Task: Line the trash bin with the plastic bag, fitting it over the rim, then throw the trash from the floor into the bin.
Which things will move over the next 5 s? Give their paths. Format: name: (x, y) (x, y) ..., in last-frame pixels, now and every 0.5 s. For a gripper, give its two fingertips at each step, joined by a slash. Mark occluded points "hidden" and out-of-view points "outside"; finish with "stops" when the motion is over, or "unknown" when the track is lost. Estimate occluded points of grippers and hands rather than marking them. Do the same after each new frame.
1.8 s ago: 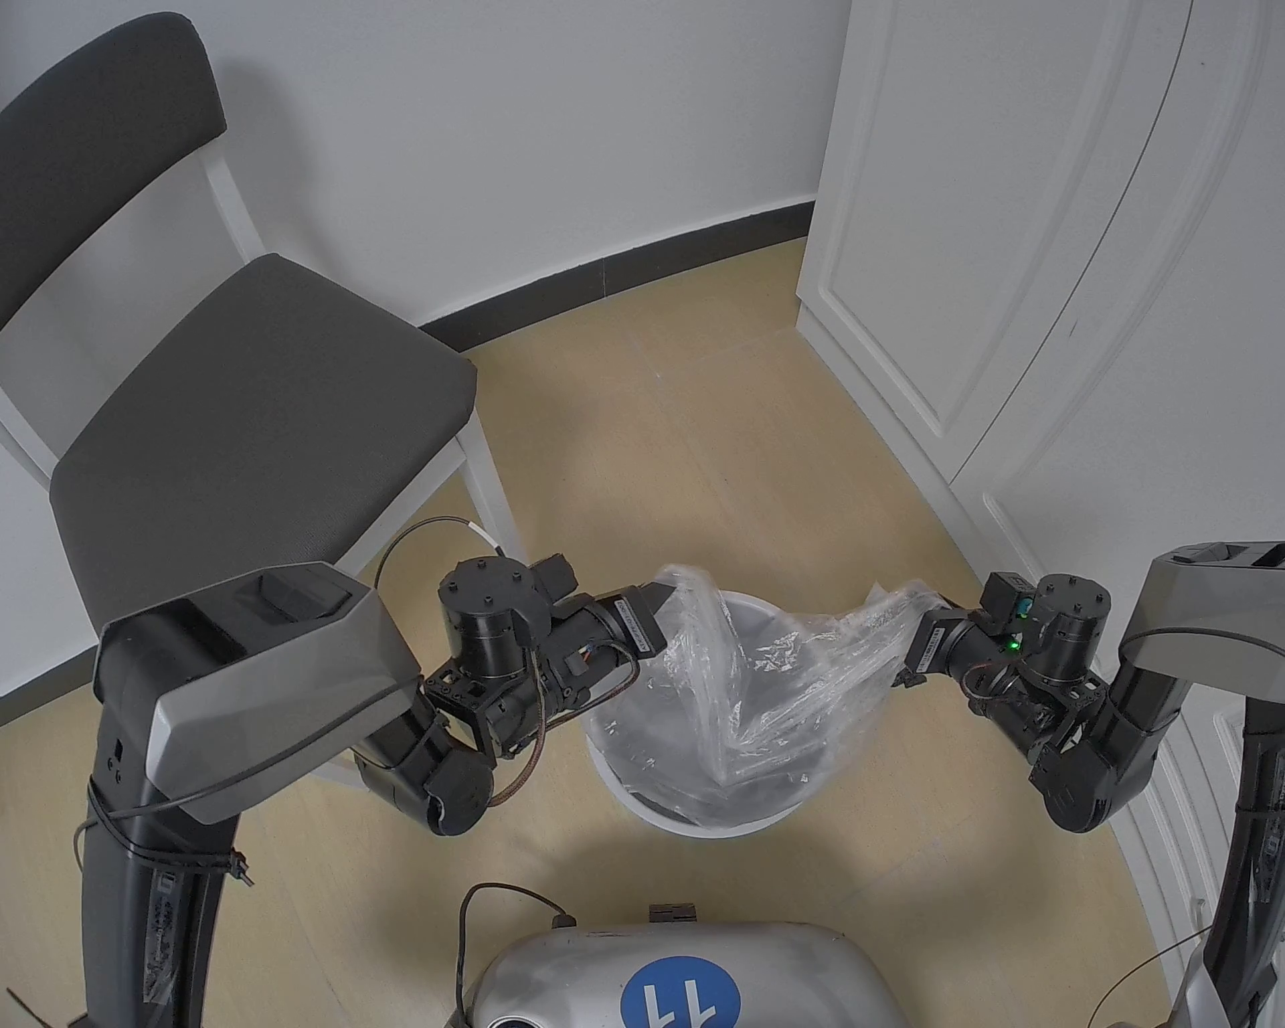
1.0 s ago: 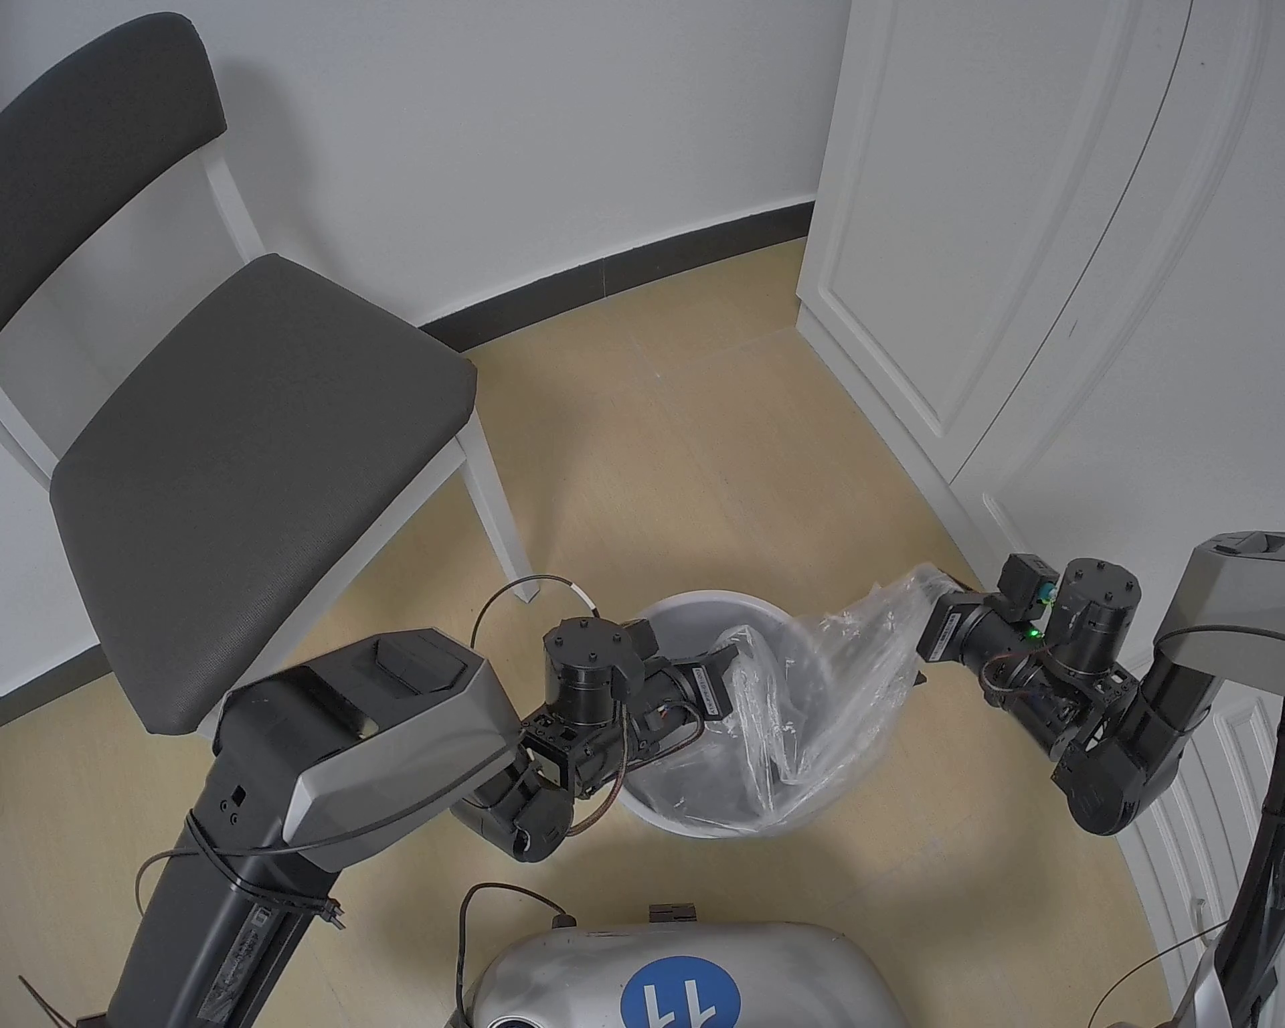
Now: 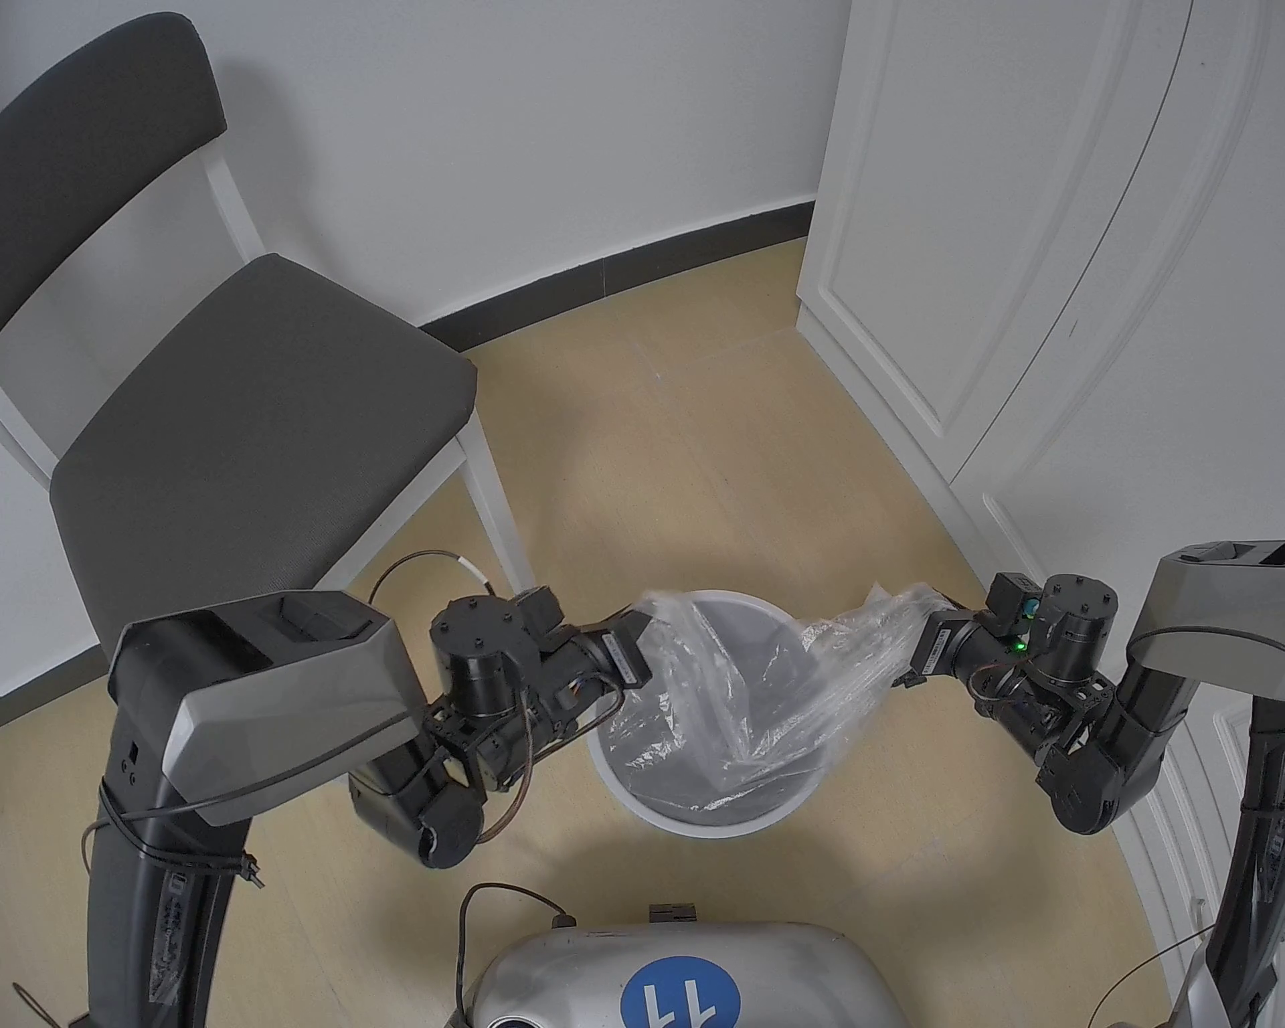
clear plastic bag: (751, 695) (753, 712) (752, 730) (745, 749) (738, 768) (733, 772) (729, 762) (729, 753) (729, 754) stops
robot's left gripper: (643, 614)/(648, 613) (578, 664)/(582, 663) (517, 750)/(521, 750) (508, 787)/(513, 787) (501, 850)/(506, 851) (512, 857)/(516, 859) (522, 785)/(527, 786) (525, 729)/(530, 730) (529, 734)/(534, 735) (520, 751)/(525, 752) (517, 747)/(522, 748)
robot's right gripper: (919, 594)/(923, 594) (940, 653)/(944, 651) (994, 677)/(998, 675) (986, 718)/(990, 715) (990, 765)/(993, 762) (980, 786)/(983, 782) (951, 774)/(954, 771) (930, 729)/(934, 726) (929, 730)/(933, 727) (902, 784)/(966, 723) (950, 799)/(992, 722)

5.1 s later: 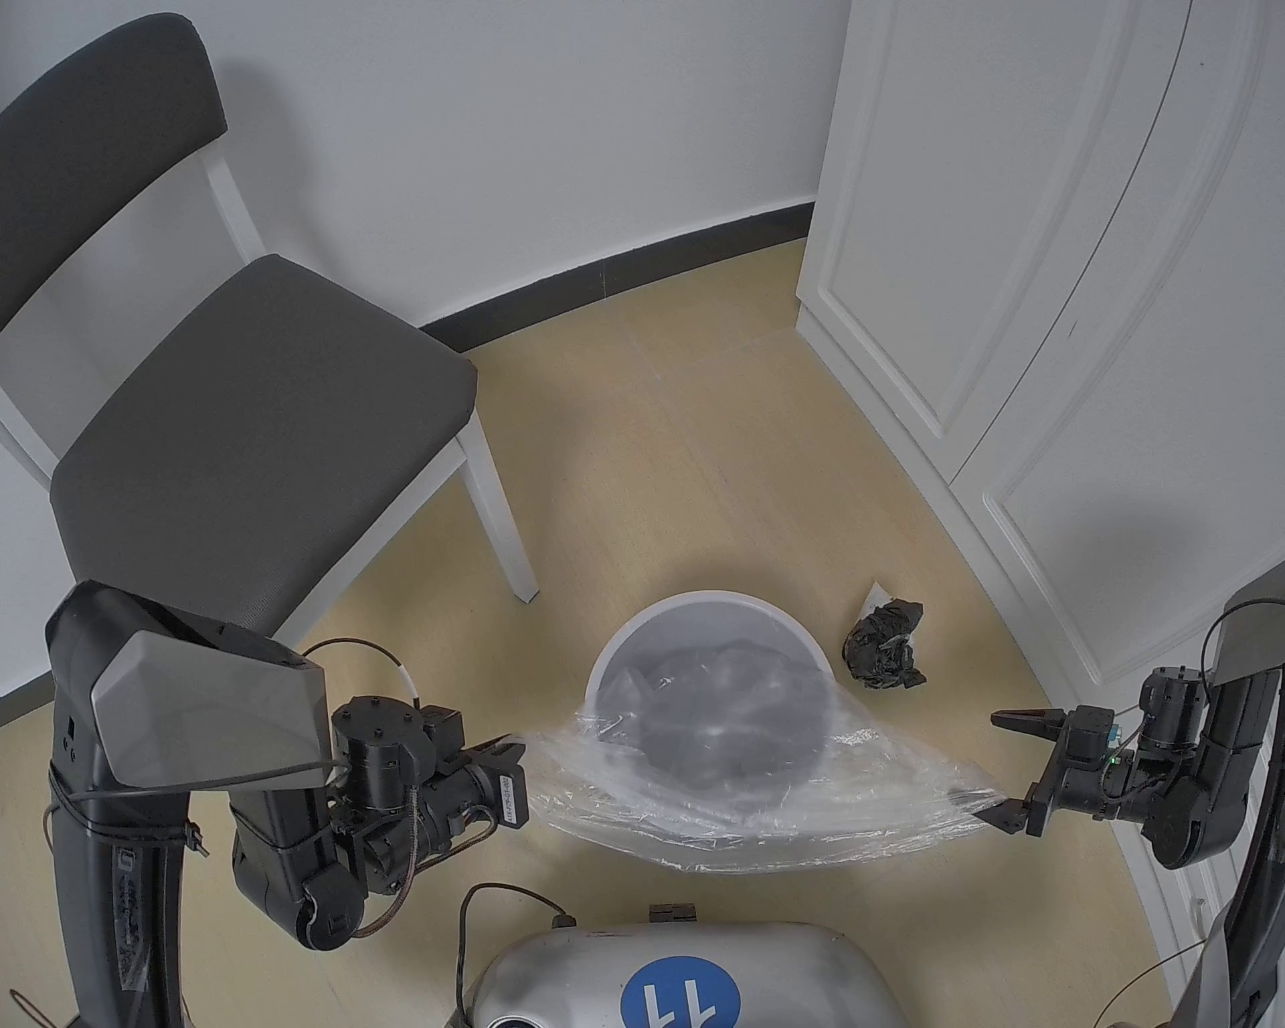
clear plastic bag: (737, 763) (727, 751) (728, 751) (728, 751) (725, 750) (717, 753) (710, 753) (704, 752) (703, 748) (701, 744) (703, 715)
robot's left gripper: (514, 746)/(520, 748) (495, 752)/(500, 753) (490, 750)/(495, 751) (489, 747)/(493, 748) (505, 755)/(510, 756) (517, 775)/(523, 777) (473, 771)/(565, 800) (471, 770)/(563, 801) (471, 769)/(563, 801) (470, 760)/(563, 790) (464, 716)/(560, 738)
robot's right gripper: (954, 798)/(994, 726) (968, 797)/(1005, 739) (995, 771)/(1034, 713) (1016, 738)/(1055, 685) (927, 687)/(1000, 640) (760, 730)/(849, 656) (747, 797)/(818, 698) (756, 797)/(822, 705) (759, 773)/(806, 711) (785, 682)/(789, 677) (758, 583)/(763, 580)

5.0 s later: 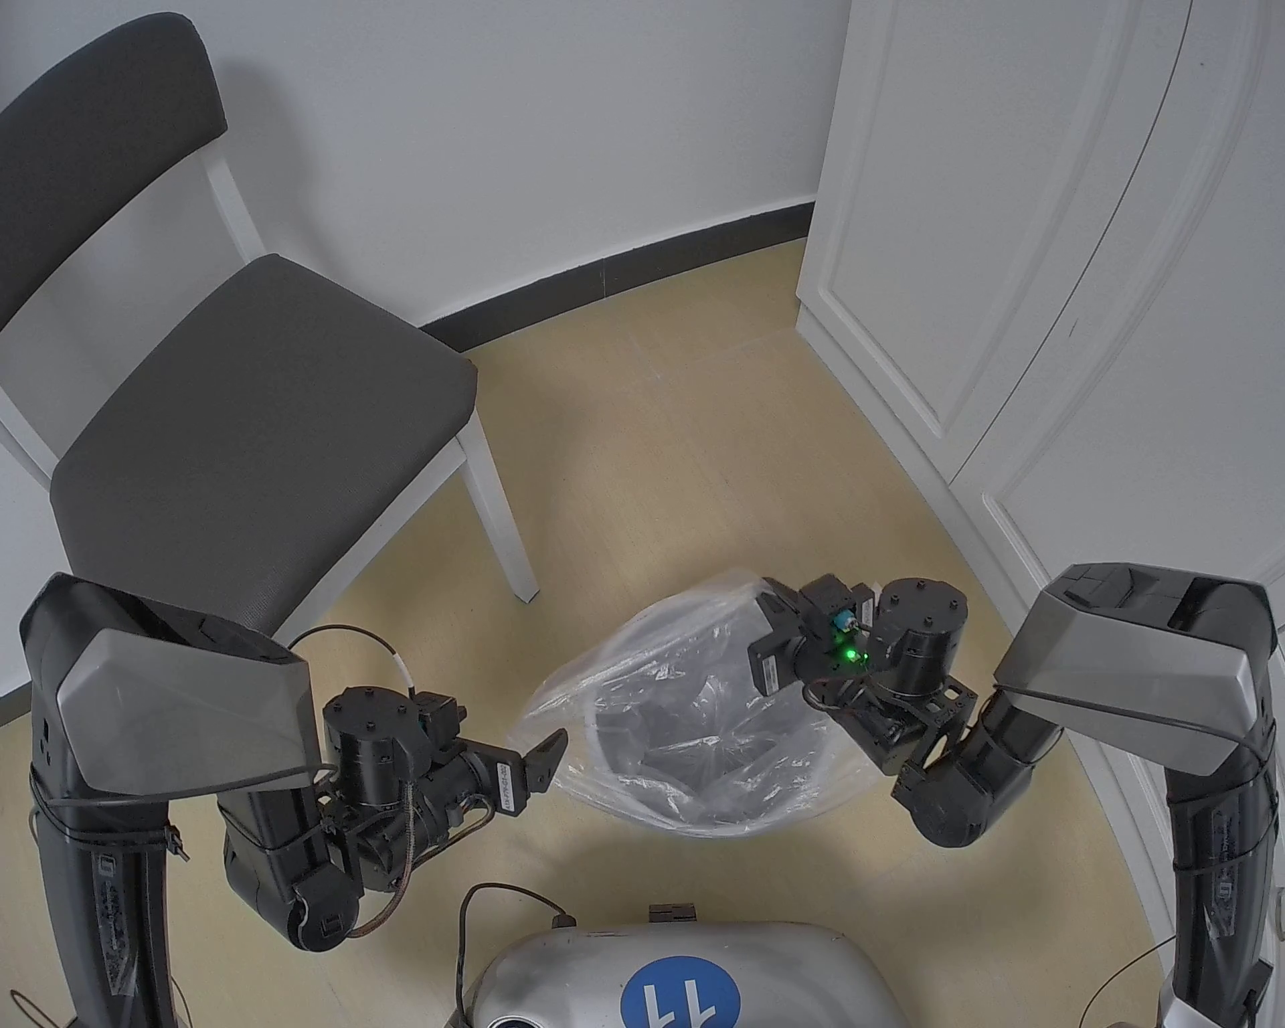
clear plastic bag: (703, 715) (707, 695) (709, 687) (707, 693) (709, 693) (708, 693) (707, 691) (707, 694) (709, 709) stops
robot's left gripper: (464, 716)/(560, 738) (460, 662)/(559, 668) (465, 656)/(564, 661) (482, 663)/(583, 671) (511, 635)/(616, 664) (487, 627)/(588, 658) (471, 614)/(566, 632) (484, 613)/(576, 620) (483, 645)/(573, 654) (479, 669)/(567, 680) (458, 644)/(552, 659)
robot's right gripper: (758, 583)/(763, 580) (728, 534)/(734, 533) (710, 513)/(738, 510) (677, 615)/(772, 583) (797, 644)/(882, 593) (829, 619)/(908, 582) (824, 608)/(903, 581) (816, 604)/(894, 583) (818, 618)/(894, 600) (817, 642)/(890, 626) (833, 618)/(909, 600)

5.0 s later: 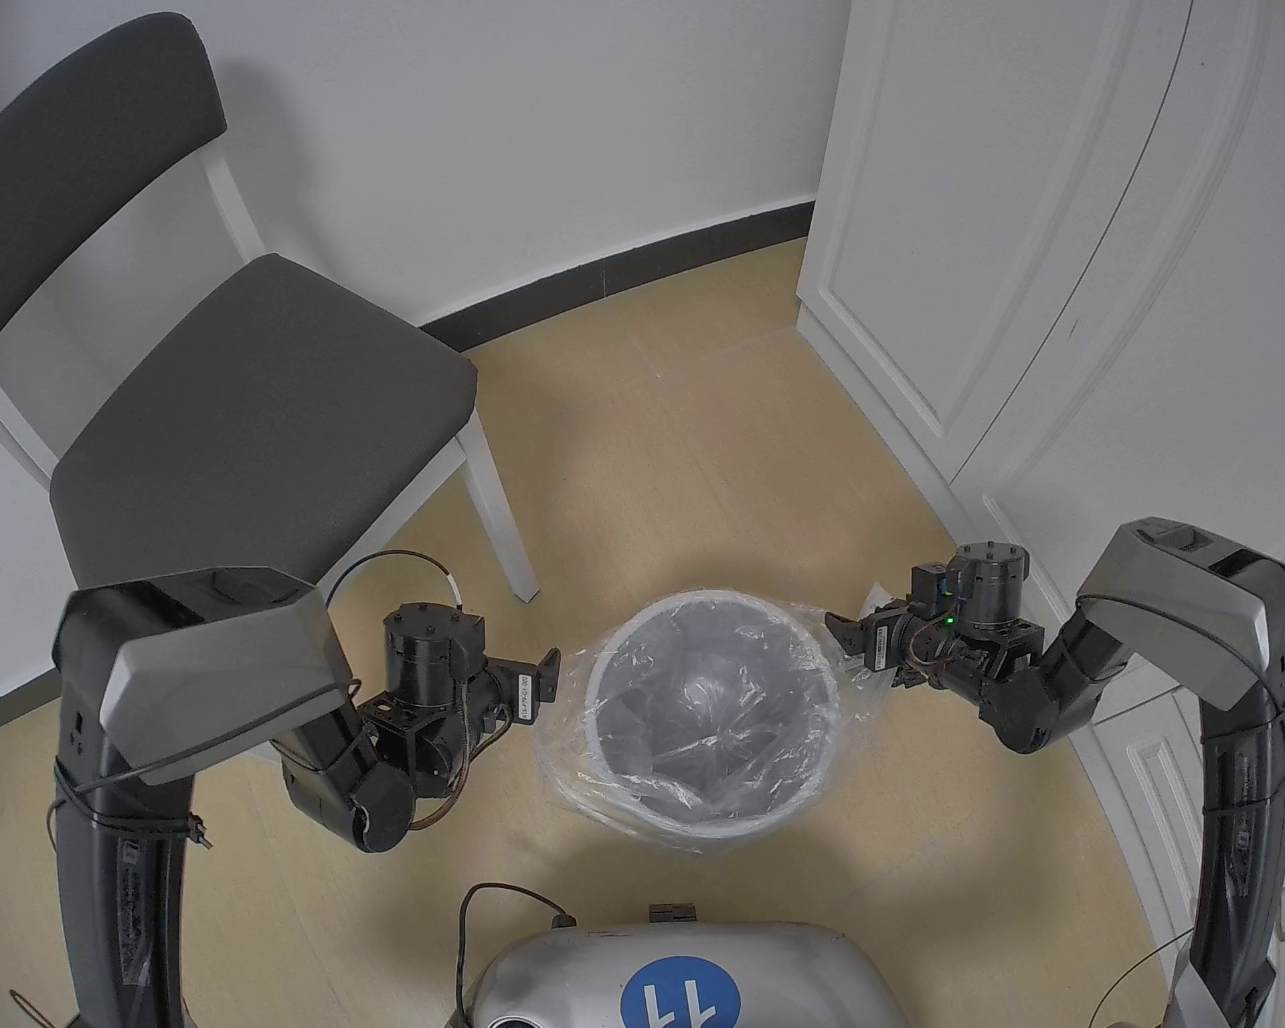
crumpled black and white trash: (883, 638) (883, 638) (883, 638) (883, 640) (878, 648) (874, 655) (874, 663) (875, 672) stops
robot's left gripper: (458, 644)/(552, 659) (446, 634)/(544, 657) (451, 633)/(549, 656) (459, 627)/(559, 650) (480, 628)/(584, 654) (524, 685)/(630, 727) (593, 702)/(698, 756) (605, 727)/(700, 781) (602, 773)/(698, 828) (611, 792)/(710, 847) (600, 728)/(700, 774)
robot's right gripper: (833, 618)/(909, 600) (872, 647)/(947, 610) (862, 707)/(930, 666) (824, 691)/(894, 660) (811, 709)/(880, 679) (824, 728)/(892, 685) (837, 726)/(904, 671) (840, 729)/(907, 674) (846, 723)/(913, 667) stops

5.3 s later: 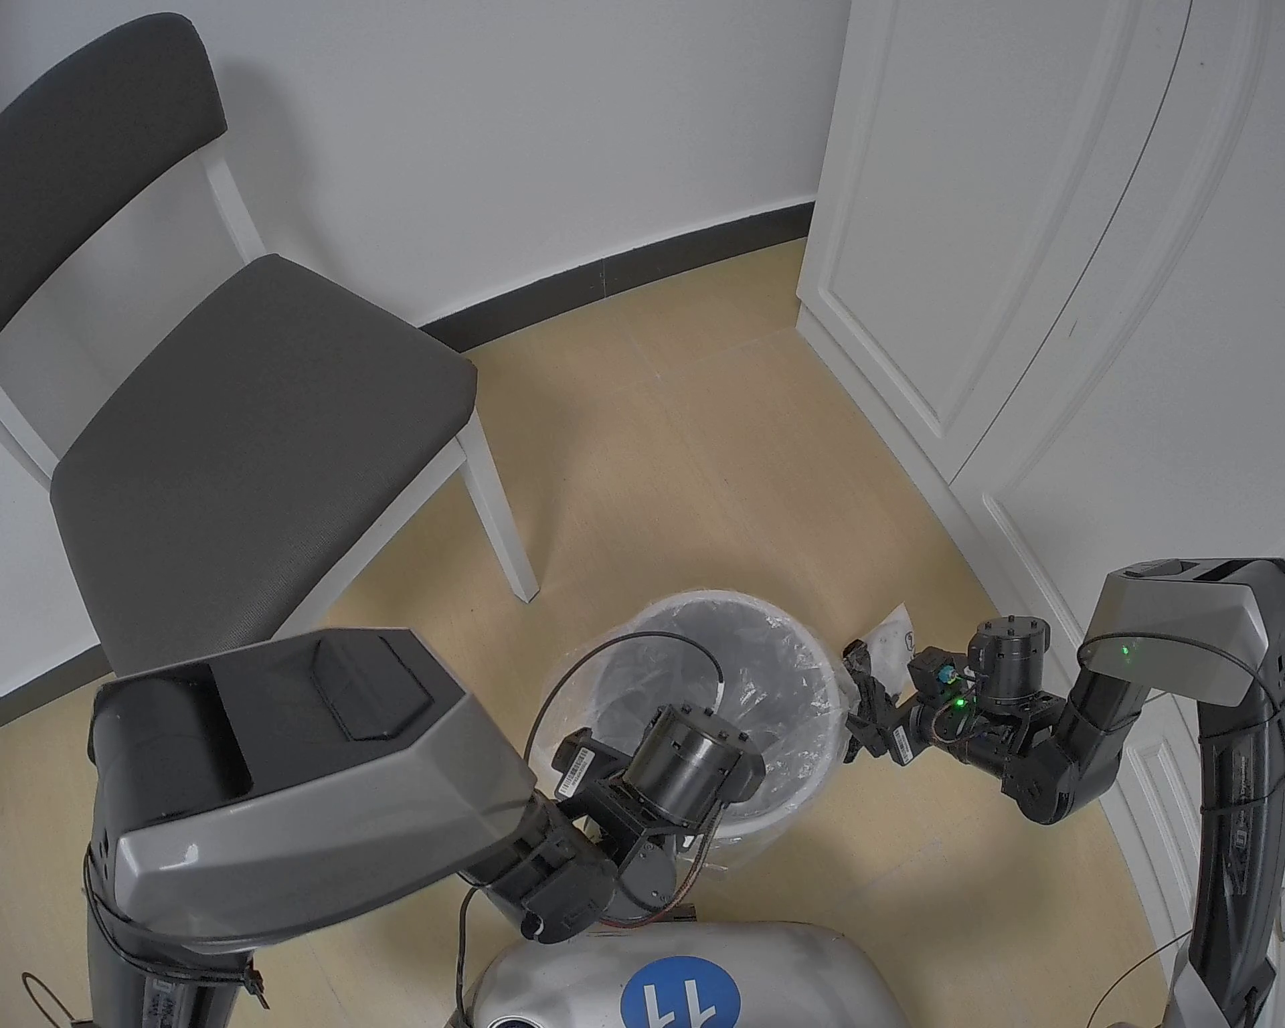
robot's left gripper: (589, 742)/(688, 788) (588, 805)/(688, 851) (584, 820)/(684, 863) (479, 800)/(580, 843) (445, 738)/(550, 768) (468, 740)/(565, 761) (484, 744)/(576, 761) (435, 772)/(534, 789) (397, 762)/(507, 779) (382, 730)/(494, 738) (375, 728)/(488, 736)
robot's right gripper: (849, 716)/(917, 660) (851, 718)/(919, 663) (852, 718)/(920, 663) (855, 714)/(923, 658) (857, 709)/(926, 653) (859, 707)/(928, 650) (860, 712)/(928, 656) (855, 701)/(927, 642) (796, 711)/(886, 639) (760, 722)/(850, 668) (763, 755)/(848, 694)

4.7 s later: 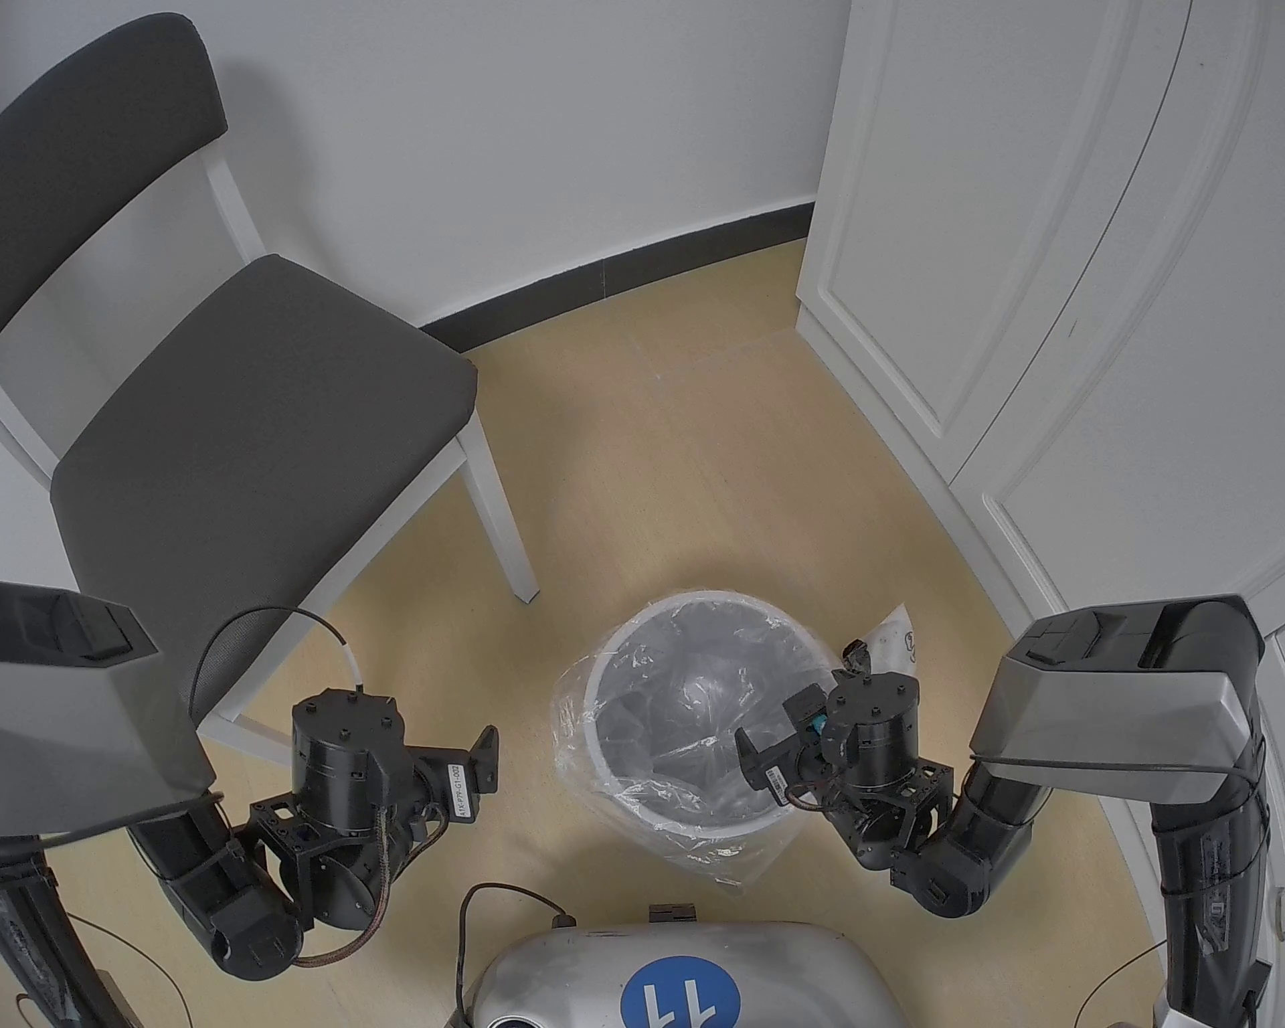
robot's right gripper: (746, 732)/(836, 677) (783, 760)/(866, 695) (800, 752)/(884, 682) (754, 732)/(844, 670) (735, 768)/(821, 704) (729, 828)/(809, 750) (717, 846)/(796, 765) (654, 845)/(742, 777) (660, 817)/(747, 764) (655, 820)/(739, 772) (657, 826)/(740, 778)

